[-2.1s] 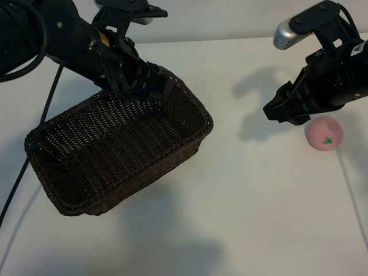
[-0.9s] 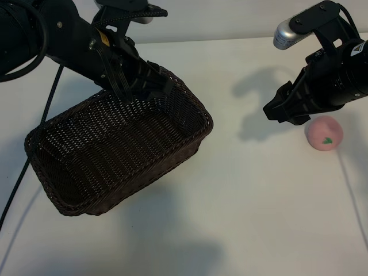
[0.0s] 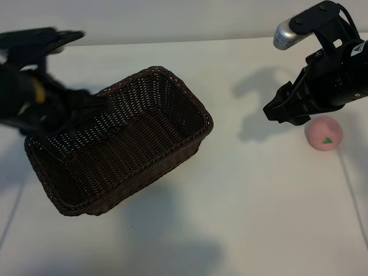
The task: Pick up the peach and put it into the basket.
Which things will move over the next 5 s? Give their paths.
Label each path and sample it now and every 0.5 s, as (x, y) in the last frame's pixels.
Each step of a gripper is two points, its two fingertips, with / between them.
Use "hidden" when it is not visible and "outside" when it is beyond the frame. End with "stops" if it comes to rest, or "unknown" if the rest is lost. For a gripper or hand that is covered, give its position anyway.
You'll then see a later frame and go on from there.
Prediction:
dark brown wicker basket: (118, 141) (118, 141) (118, 141) (118, 141) (118, 141) (119, 141) (122, 140) (129, 137) (133, 136) (133, 143) (133, 139)
robot's left gripper: (64, 120)/(95, 117) (25, 166)/(57, 157) (30, 178)/(61, 166) (14, 185)/(46, 173) (17, 173)/(46, 158) (46, 182)/(73, 168) (53, 184)/(77, 173) (61, 179)/(73, 174) (63, 171)/(74, 166) (56, 162)/(64, 158) (55, 154)/(62, 150)
robot's right gripper: (269, 113)/(294, 99) (269, 116)/(294, 102) (269, 116)/(294, 102) (269, 116)/(294, 103) (270, 118)/(294, 105) stops

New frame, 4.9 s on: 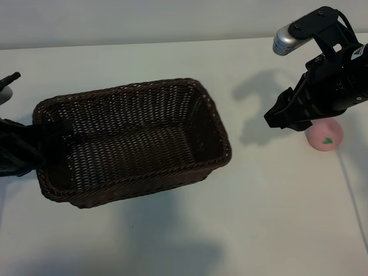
dark brown wicker basket: (133, 142) (134, 125) (145, 92) (184, 82) (199, 97) (201, 102) (203, 106) stops
robot's left gripper: (53, 156)/(60, 152) (54, 137)/(60, 134) (65, 104)/(71, 101) (113, 85)/(119, 82) (133, 99)/(138, 97) (137, 108)/(142, 106) (137, 108)/(142, 106) (131, 110)/(152, 101) (121, 106)/(144, 97) (114, 98)/(139, 90) (90, 73)/(118, 71)

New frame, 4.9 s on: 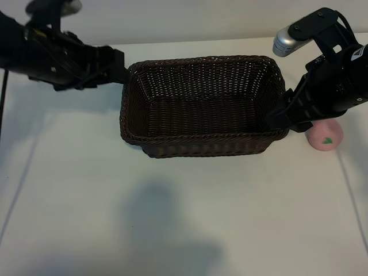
robot's left gripper: (101, 81)/(127, 77) (22, 61)/(56, 59) outside outside outside outside outside outside outside outside outside

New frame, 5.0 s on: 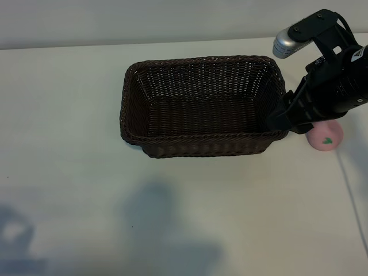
pink peach: (325, 133) (325, 133) (325, 133) (325, 133) (325, 133) (325, 133) (325, 134) (324, 128) (331, 96) (311, 81) (272, 75)
robot's right gripper: (271, 124)/(294, 110) (271, 124)/(294, 110) (275, 122)/(301, 110) (335, 104)/outside (328, 119)/(358, 112) (318, 132)/(345, 127) (314, 139)/(333, 135) (324, 132)/(326, 132) (333, 93)/(335, 93) (333, 73)/(335, 73) (271, 69)/(273, 68)

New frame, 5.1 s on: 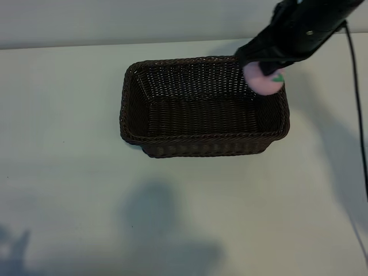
pink peach: (263, 75) (242, 90) (238, 110) (235, 115) (233, 119) (228, 123) (227, 124) (226, 124) (226, 125) stops
robot's right gripper: (263, 70)/(265, 69) (241, 84)/(243, 84) (238, 106)/(239, 105) (233, 111)/(237, 110) (221, 112)/(244, 102) (216, 97)/(241, 87) (238, 65)/(264, 57) (296, 56)/(324, 49) (355, 29)/outside outside outside

